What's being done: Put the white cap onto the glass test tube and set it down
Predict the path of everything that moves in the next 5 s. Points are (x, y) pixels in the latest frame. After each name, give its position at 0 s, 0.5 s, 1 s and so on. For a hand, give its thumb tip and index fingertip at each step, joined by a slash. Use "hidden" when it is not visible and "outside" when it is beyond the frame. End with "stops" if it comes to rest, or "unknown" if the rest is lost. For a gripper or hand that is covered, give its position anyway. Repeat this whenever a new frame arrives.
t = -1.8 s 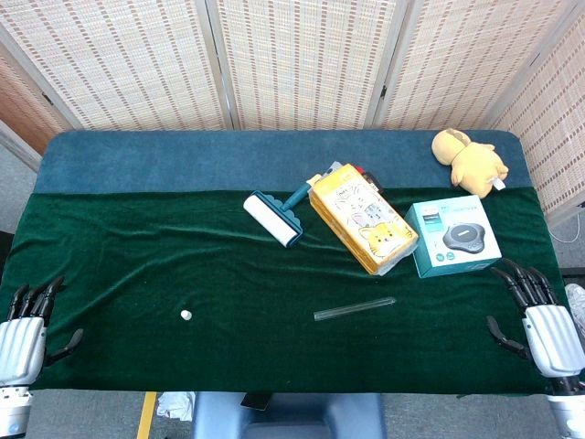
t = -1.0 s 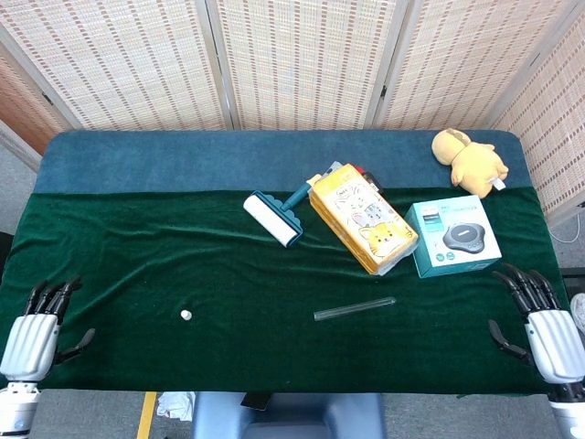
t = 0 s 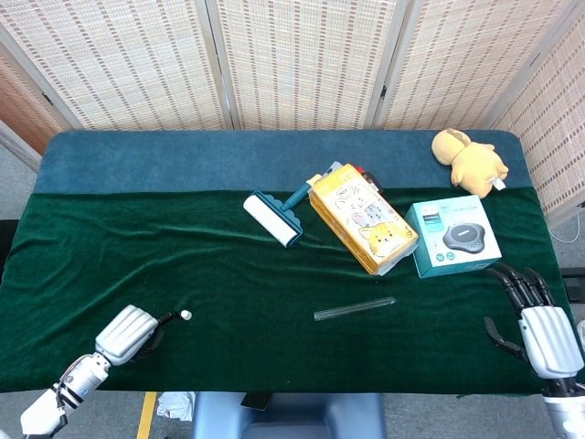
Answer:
white cap: (186, 315) (186, 315) (184, 315) (176, 313) (175, 313) (168, 308) stops
left robot hand: (163, 331)/(181, 315) (171, 329)/(187, 314) (172, 326)/(186, 312) (162, 325)/(175, 310) (169, 324)/(182, 312) (156, 320)/(171, 306) (146, 323)/(162, 305) (154, 326)/(164, 293) (161, 321)/(167, 296) (166, 316)/(170, 300) (166, 314)/(170, 301)

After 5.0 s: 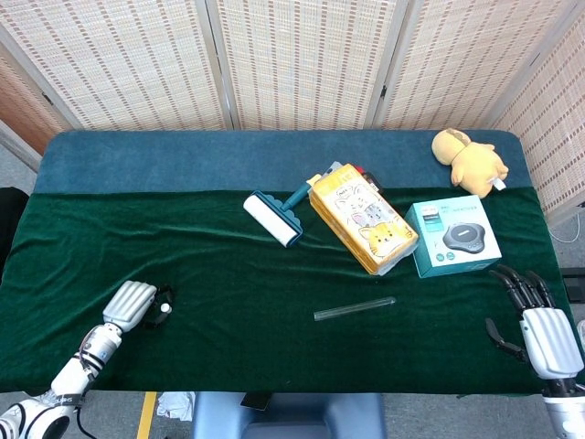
white cap: (165, 308) (165, 307) (165, 307) (161, 301) (160, 302) (160, 307) (160, 310) (159, 309) (156, 302) (165, 286) (189, 281)
glass test tube: (355, 308) (355, 308) (355, 308) (355, 308) (355, 308) (355, 308) (355, 308) (354, 309) (346, 308) (315, 306) (283, 301)
left robot hand: (166, 314)/(170, 301) (165, 313)/(169, 301) (165, 313)/(168, 301) (159, 306)/(162, 294) (158, 308)/(161, 295) (158, 313)/(161, 300) (157, 315)/(161, 303) (157, 315)/(160, 302) (153, 308)/(155, 295) (161, 293)/(162, 279) (184, 288)/(186, 274)
right robot hand: (488, 319)/(490, 271) (487, 319)/(489, 271) (486, 319)/(487, 271) (469, 319)/(466, 272) (419, 319)/(410, 284) (372, 319)/(361, 292) (357, 316)/(349, 295) (354, 315)/(348, 297) (345, 314)/(339, 298) (313, 313)/(308, 297) (279, 308)/(276, 293)

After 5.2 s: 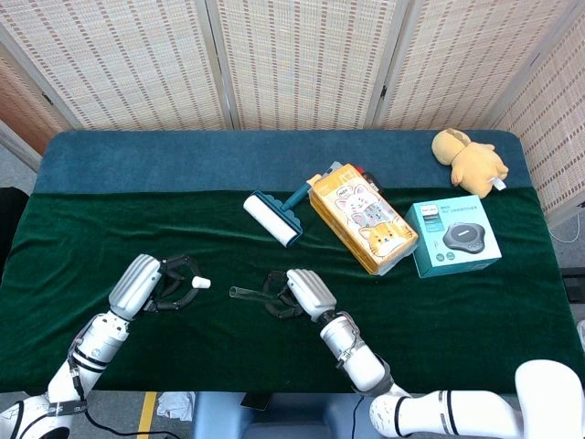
white cap: (201, 283) (216, 289) (214, 288) (214, 289) (215, 291) (216, 292) (218, 293) (218, 292) (219, 293) (230, 295) (267, 298)
glass test tube: (272, 298) (262, 296) (263, 296) (263, 296) (263, 296) (262, 295) (260, 294) (259, 294) (260, 294) (269, 292) (306, 291)
left robot hand: (196, 290)/(197, 275) (211, 295)/(214, 282) (210, 294)/(213, 280) (209, 295)/(212, 281) (210, 298)/(213, 283) (212, 299)/(214, 285) (214, 299)/(216, 285) (214, 298)/(216, 284) (213, 299)/(224, 277) (206, 301)/(210, 242) (188, 298)/(187, 241)
right robot hand: (268, 305)/(265, 290) (259, 304)/(255, 289) (257, 303)/(254, 288) (255, 303)/(252, 289) (255, 303)/(252, 289) (254, 303)/(251, 288) (251, 302)/(248, 288) (248, 301)/(246, 288) (248, 301)/(246, 288) (268, 298)/(263, 285) (306, 298)/(302, 284)

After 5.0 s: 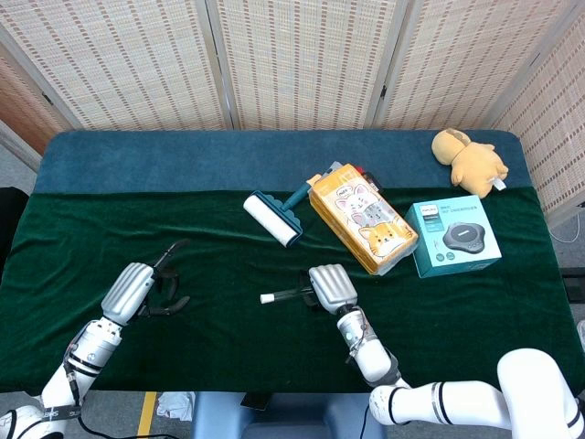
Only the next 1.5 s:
white cap: (267, 298) (274, 305) (289, 316) (289, 316)
left robot hand: (188, 298)/(187, 241) (185, 301)/(185, 245) (175, 302)/(173, 249) (142, 299)/(137, 256)
right robot hand: (306, 298)/(302, 284) (310, 301)/(305, 284) (326, 298)/(316, 270) (367, 285)/(355, 252)

